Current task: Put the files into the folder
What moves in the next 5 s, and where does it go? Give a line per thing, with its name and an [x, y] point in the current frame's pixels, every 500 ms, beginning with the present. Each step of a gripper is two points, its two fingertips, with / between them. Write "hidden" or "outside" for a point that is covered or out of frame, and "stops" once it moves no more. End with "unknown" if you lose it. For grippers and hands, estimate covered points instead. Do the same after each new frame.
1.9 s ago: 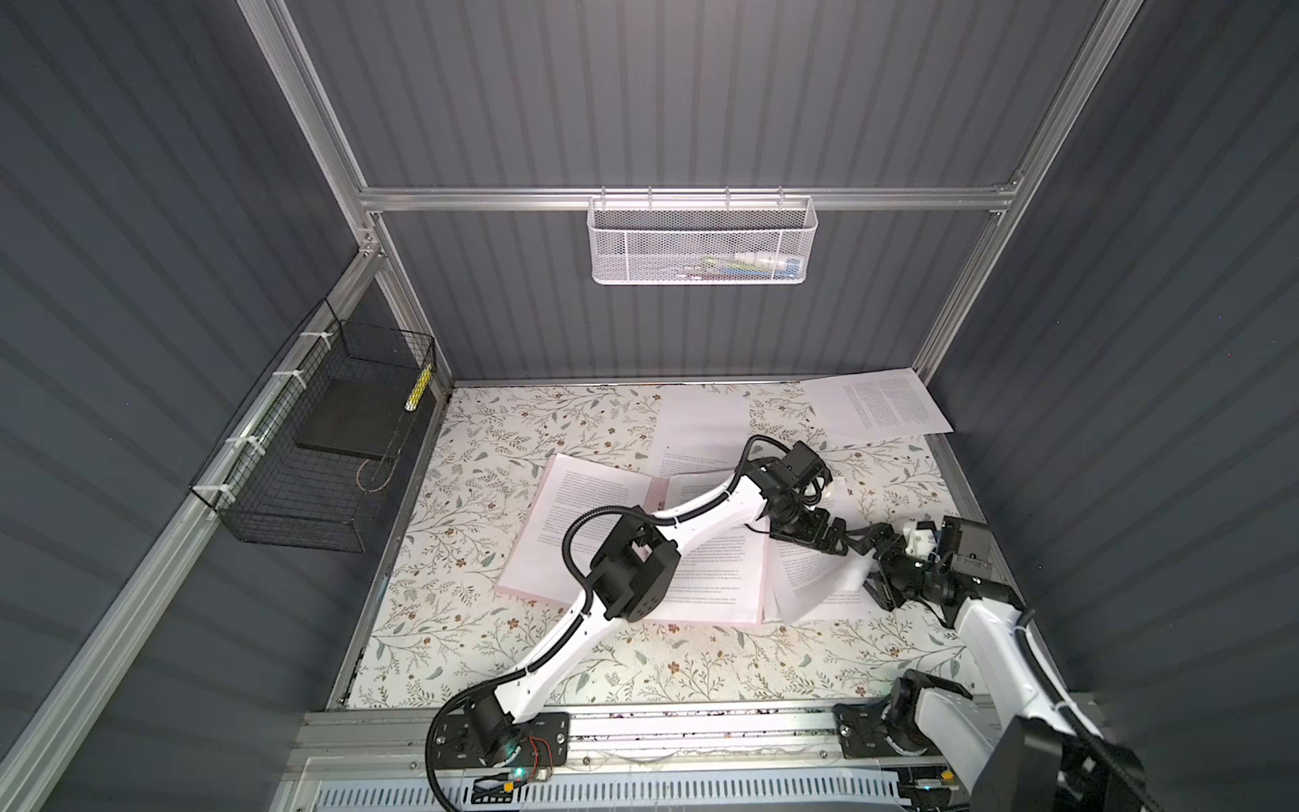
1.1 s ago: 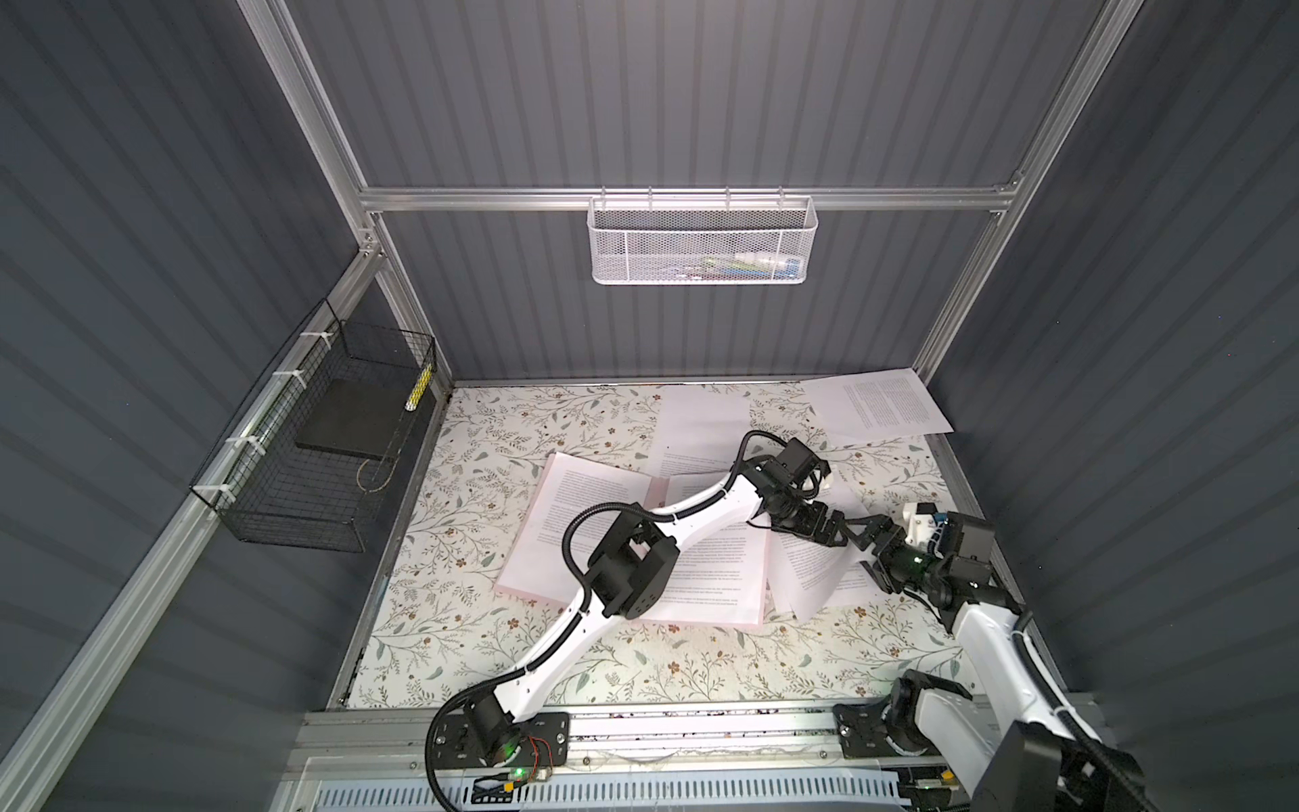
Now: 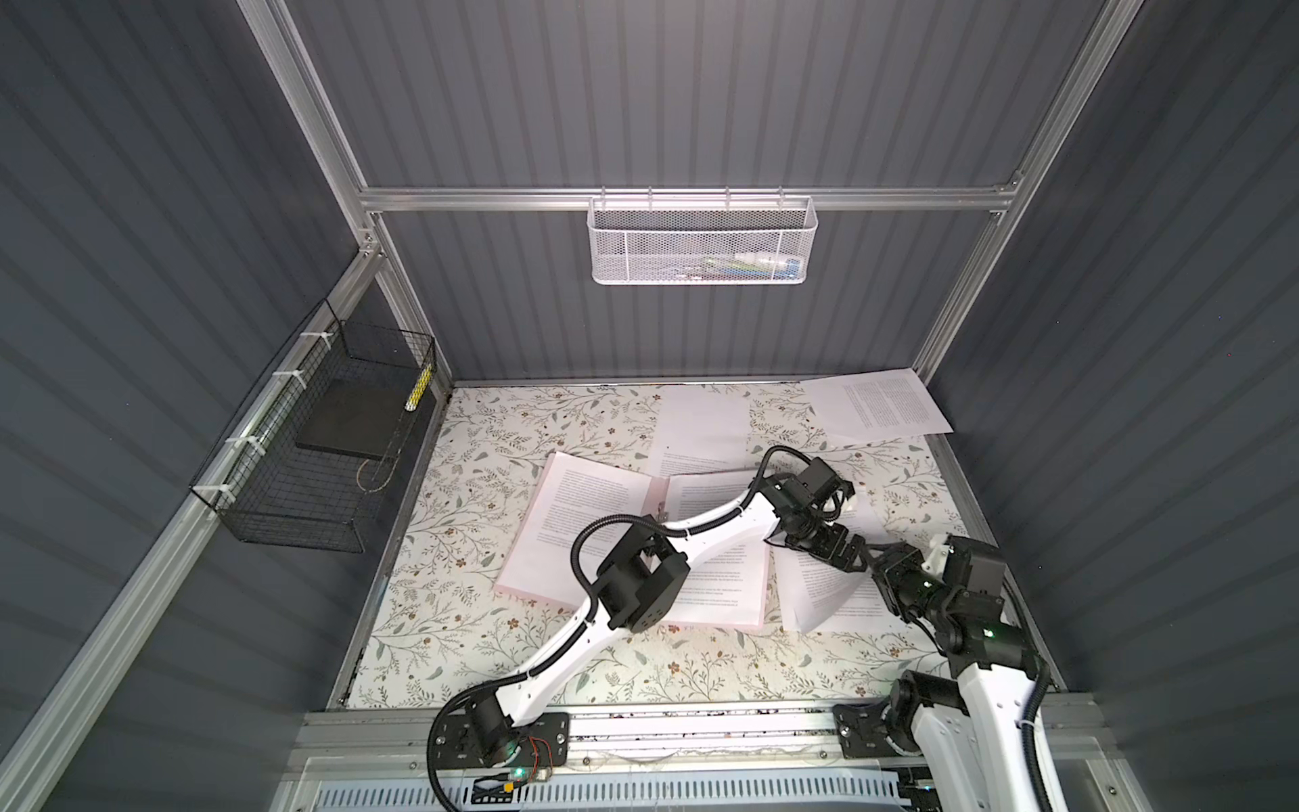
printed paper sheet: [826, 570] [836, 566] [837, 566] [846, 560] [883, 527] [884, 444] [785, 375] [749, 439] [738, 503] [718, 523] [708, 536]
robot's left gripper: [819, 550]/[861, 566] [815, 547]/[856, 560] [816, 548]/[857, 561] [815, 547]/[857, 556] [848, 467]/[887, 468] [682, 442]/[730, 443] [606, 487]/[659, 496] [599, 506]/[650, 518] stops
robot's right gripper: [867, 547]/[876, 568] [888, 593]/[894, 610] [890, 595]/[892, 601] [894, 586]/[894, 586] [924, 530]/[924, 530] [904, 405]/[904, 405] [790, 325]/[790, 325] [801, 447]/[801, 447] [752, 493]/[752, 493] [749, 533]/[749, 533] [741, 549]/[741, 549]

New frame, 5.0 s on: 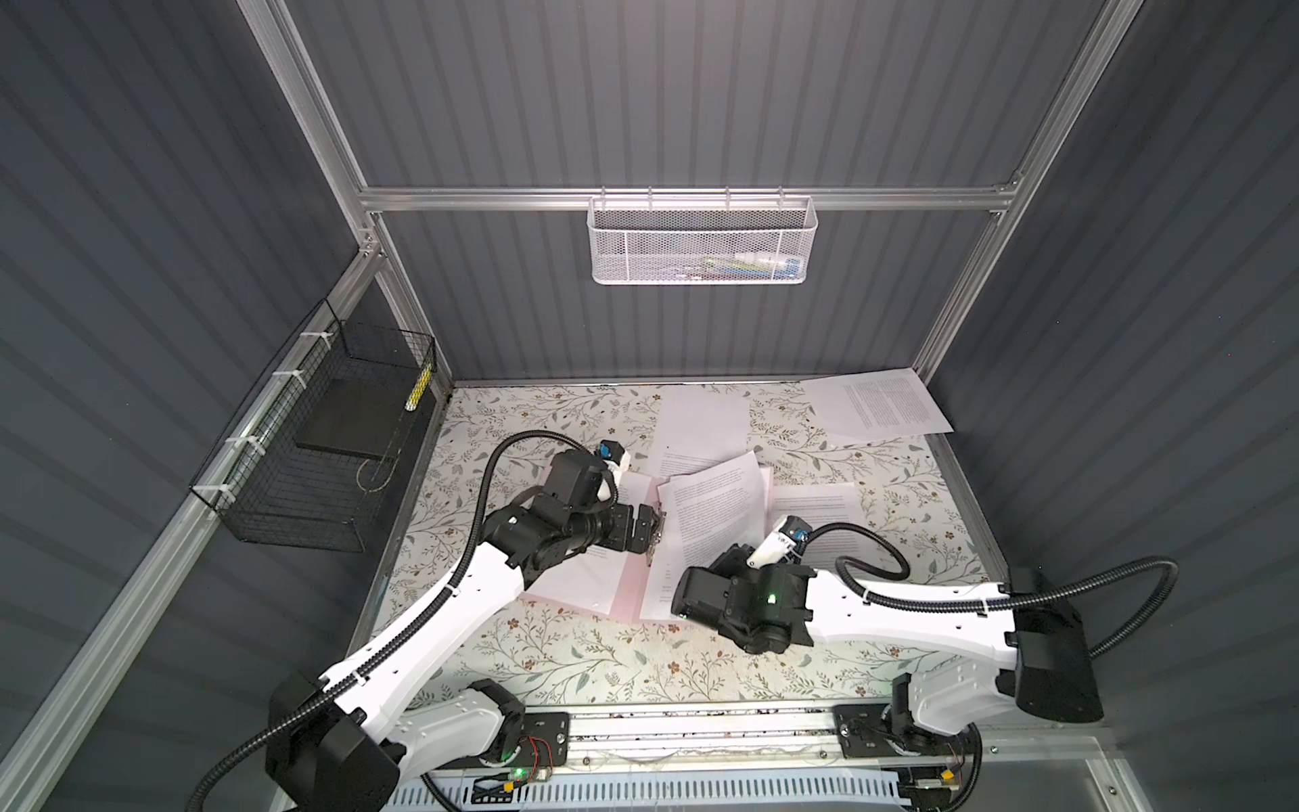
robot's left gripper: [607, 509]/[657, 520] [607, 509]/[656, 520] [608, 510]/[657, 520] [588, 519]/[639, 523] [526, 489]/[575, 472] [511, 495]/[557, 477] [529, 497]/[564, 478] [554, 478]/[562, 472] [550, 484]/[551, 484] stops
robot's right gripper: [742, 549]/[742, 550] [724, 560]/[725, 560] [723, 561]/[723, 561] [729, 560]/[729, 560] [752, 580]/[752, 580] [765, 579]/[765, 579] stops

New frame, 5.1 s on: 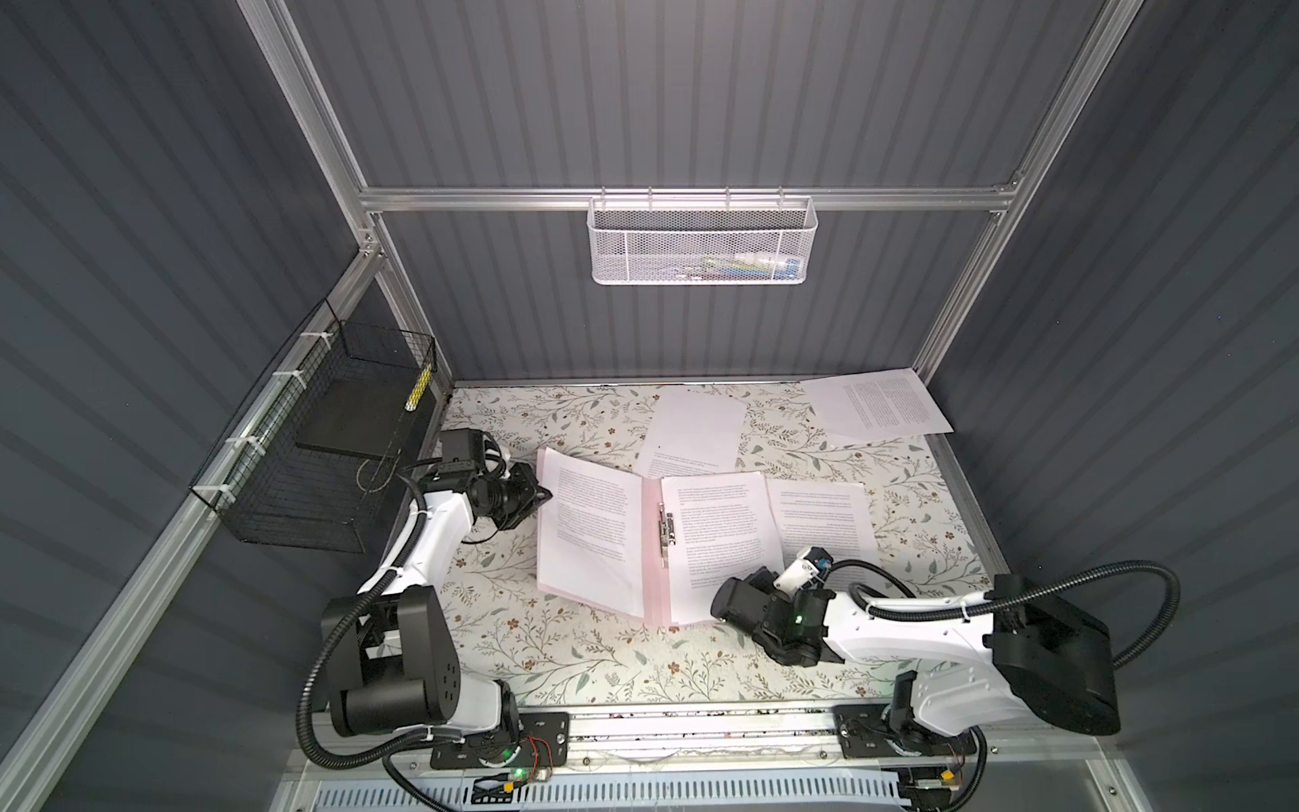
printed paper sheet: [723, 546] [723, 546] [723, 546] [720, 548] [711, 550] [696, 548] stops
pink folder: [656, 542] [656, 542] [656, 542] [653, 541] [643, 539] [627, 538] stops
robot's left gripper: [550, 495]/[551, 494] [551, 495]/[551, 494] [551, 495]/[551, 495] [550, 495]/[550, 494] [538, 489]/[538, 488] [502, 492]/[531, 476] [582, 435]/[620, 431] [741, 506]/[774, 512] [790, 537]/[822, 543] [790, 552]/[821, 559] [791, 554]/[822, 560]
robot's right gripper: [761, 574]/[761, 574] [756, 575]/[756, 575] [748, 569]/[761, 583] [754, 571]/[793, 601] [800, 526]/[842, 549] [823, 497]/[863, 520] [847, 485]/[885, 512] [852, 477]/[888, 506] [873, 567]/[898, 615] [868, 572]/[885, 622] [858, 550]/[869, 594]

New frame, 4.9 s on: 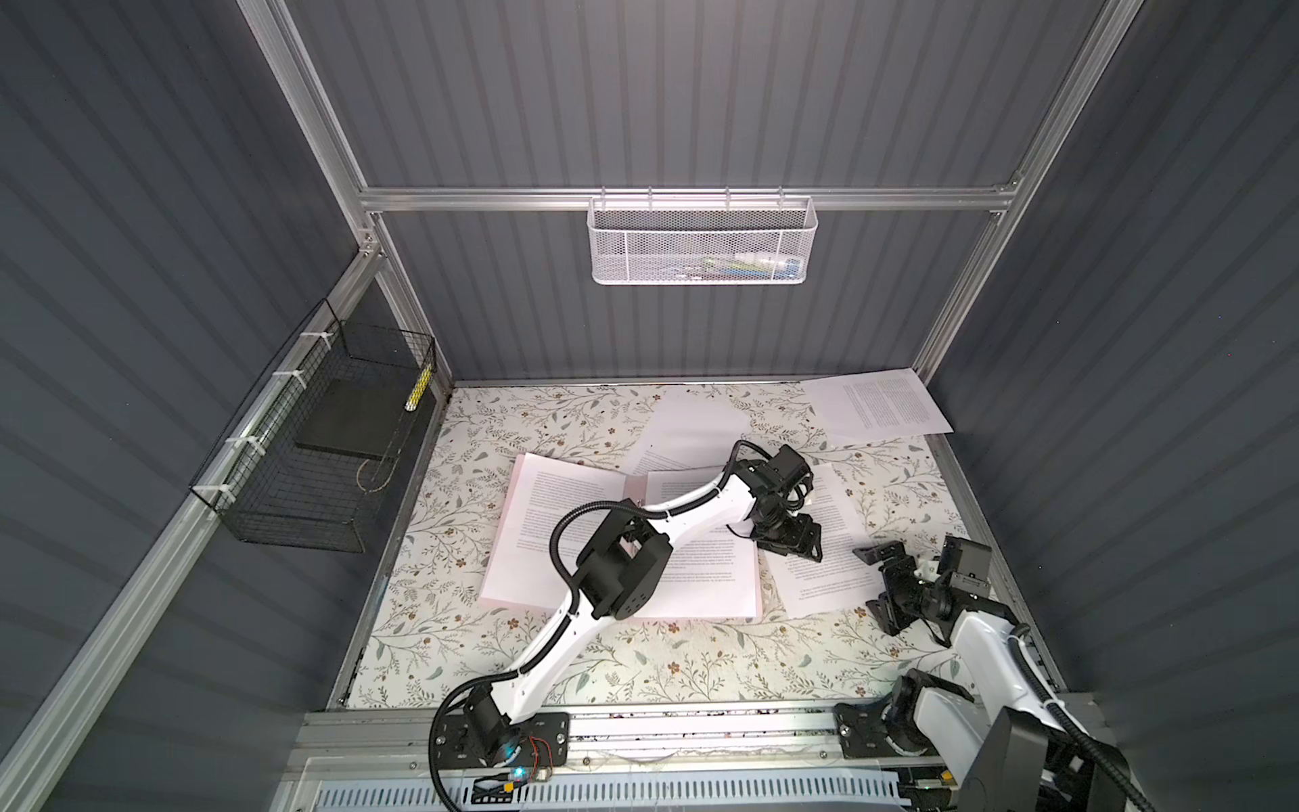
printed paper sheet: [822, 540] [828, 538] [828, 538] [818, 540] [818, 542] [821, 544] [823, 540] [826, 534] [838, 503] [873, 455] [779, 443]
robot's left gripper: [790, 554]/[821, 560] [794, 555]/[826, 562] [794, 555]/[825, 562] [795, 555]/[826, 563] [795, 555]/[826, 562] [797, 555]/[828, 562] [800, 556]/[830, 562] [800, 554]/[831, 558] [819, 496]/[849, 494] [769, 454]/[802, 457] [677, 428]/[718, 430]
robot's right gripper: [859, 550]/[871, 596] [887, 537]/[909, 583] [880, 526]/[910, 566] [841, 513]/[860, 550] [834, 533]/[845, 572] [835, 548]/[846, 583] [851, 550]/[858, 563] [861, 543]/[861, 543] [880, 512]/[880, 512] [880, 439]/[880, 439] [780, 424]/[780, 424]

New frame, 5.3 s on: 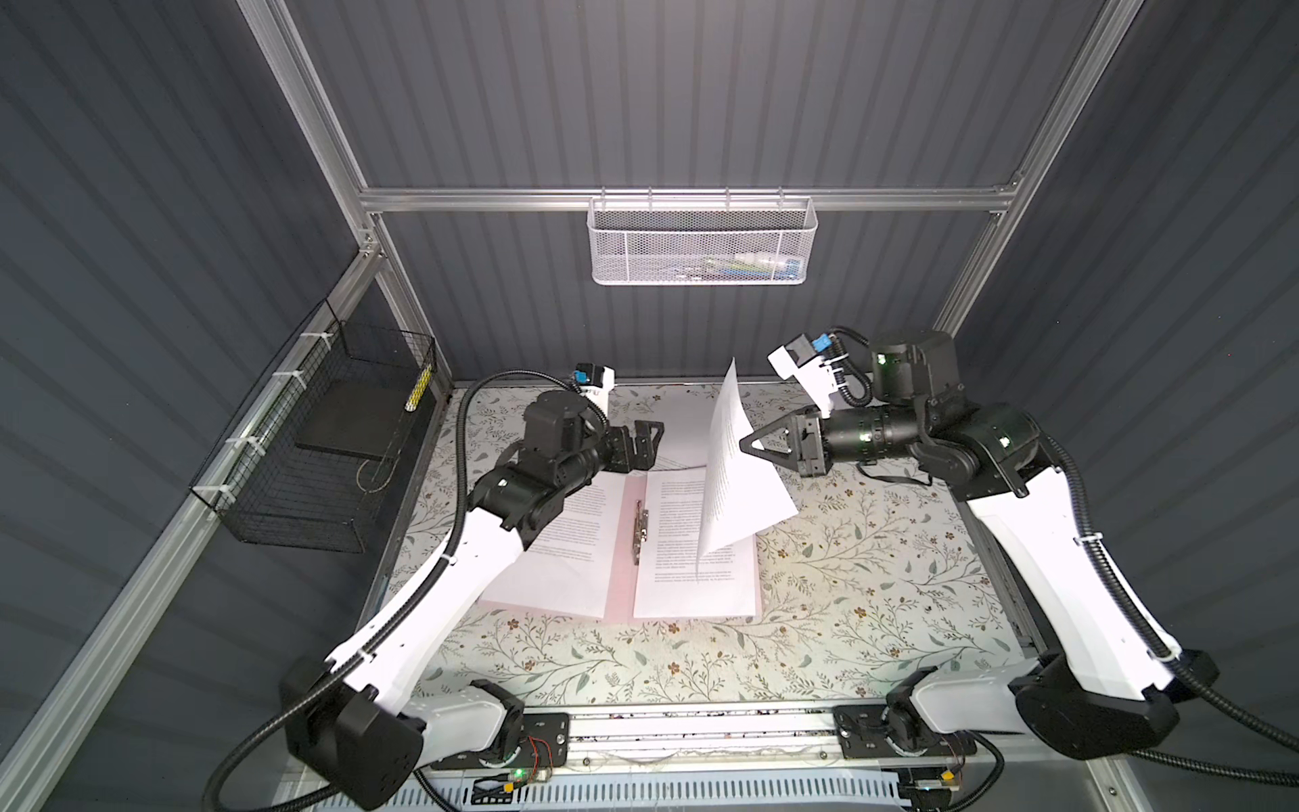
printed paper sheet: [739, 471] [731, 490] [723, 508] [718, 514] [732, 532] [735, 531] [723, 537] [731, 541] [722, 547] [705, 550] [704, 549]
robot's left gripper: [612, 424]/[663, 427] [582, 441]/[636, 444] [582, 452]/[636, 458] [587, 459]/[640, 465] [592, 463]/[643, 470] stops
robot's right gripper: [740, 451]/[740, 451] [756, 500]/[756, 500] [752, 460]/[752, 460] [735, 462]/[735, 462] [757, 475]/[757, 475] [758, 472]/[758, 472] [734, 478]/[734, 478] [764, 482]/[764, 481] [720, 486]/[720, 486] stops

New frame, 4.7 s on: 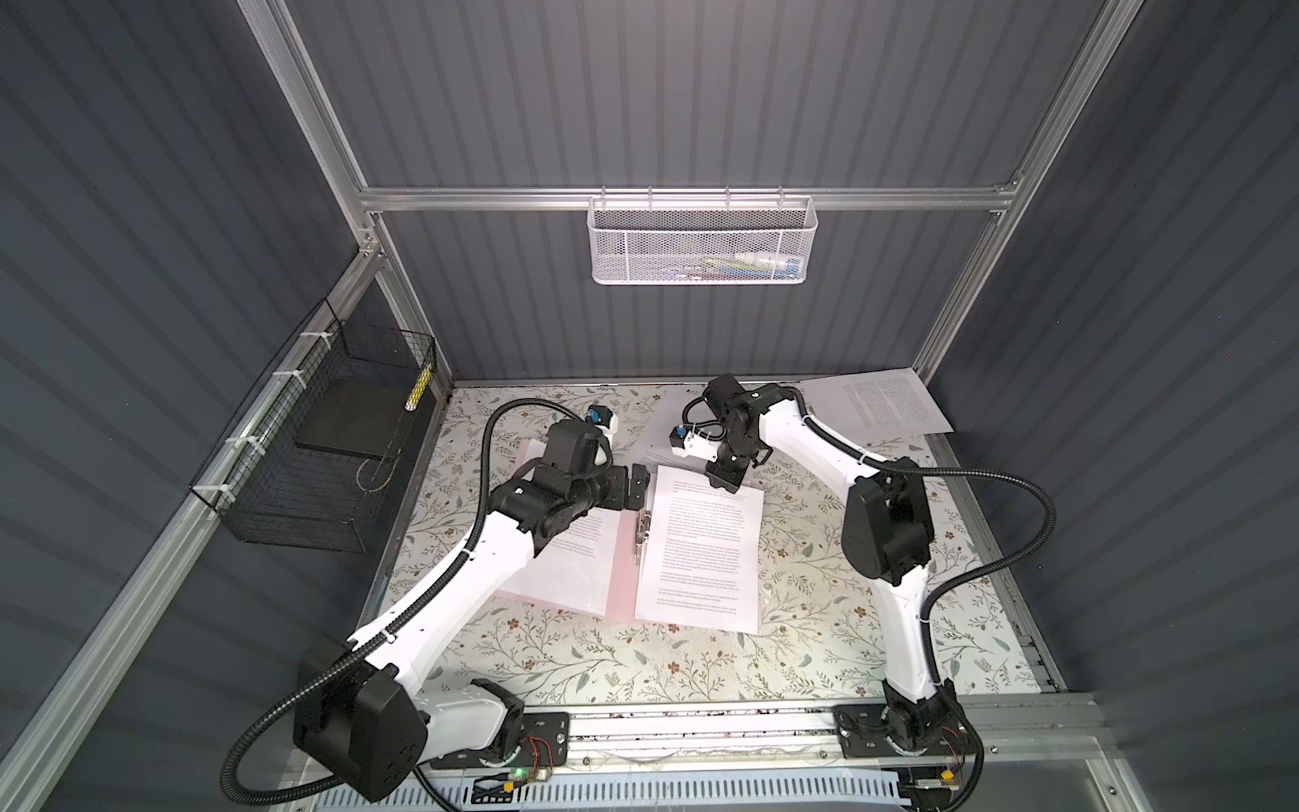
robot's left gripper: [598, 470]/[648, 477] [598, 472]/[648, 479] [606, 485]/[654, 495] [607, 486]/[655, 496] [607, 487]/[655, 497] [607, 489]/[655, 499] [607, 492]/[655, 502] [617, 501]/[663, 512] [661, 597]/[708, 622] [664, 662]/[716, 681] [690, 651]/[743, 660]
robot's right gripper: [713, 484]/[713, 484] [718, 486]/[718, 486] [707, 491]/[707, 491] [701, 481]/[701, 481] [702, 486]/[702, 486] [698, 486]/[701, 479] [698, 480]/[699, 477] [697, 485]/[706, 472] [716, 438]/[755, 427] [760, 484]/[801, 488] [779, 506]/[821, 511]

